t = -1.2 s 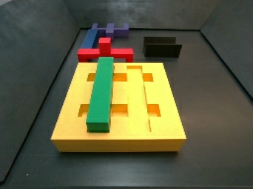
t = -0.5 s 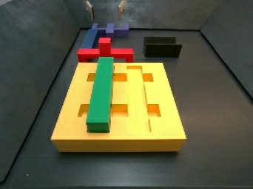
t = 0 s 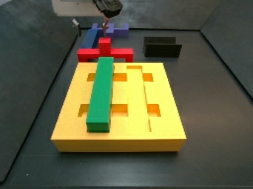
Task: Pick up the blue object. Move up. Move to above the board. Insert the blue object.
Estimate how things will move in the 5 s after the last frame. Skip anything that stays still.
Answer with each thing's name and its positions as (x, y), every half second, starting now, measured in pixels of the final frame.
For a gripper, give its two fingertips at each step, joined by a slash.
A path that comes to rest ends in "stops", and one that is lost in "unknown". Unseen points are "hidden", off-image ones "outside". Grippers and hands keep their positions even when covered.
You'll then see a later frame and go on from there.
long blue bar: (89, 44) (89, 44) (89, 44) (88, 44) (88, 43) (88, 43) (87, 39) (86, 24) (85, 13) hidden hidden
robot gripper: (80, 36)/(105, 36) (80, 42)/(103, 42) (79, 45)/(102, 45) (82, 45)/(97, 45) (84, 44)/(95, 45) (84, 43)/(95, 45) (82, 39)/(94, 41) (81, 23)/(94, 25) (81, 10)/(94, 12) outside outside

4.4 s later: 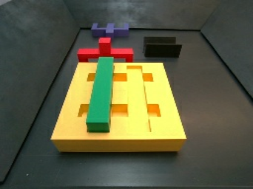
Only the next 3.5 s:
long blue bar: hidden hidden hidden hidden (149, 3) (159, 52) (155, 79) (147, 90)
robot gripper: outside outside outside outside outside (141, 50)/(166, 48) (141, 77)/(163, 75) (134, 87)/(155, 86)

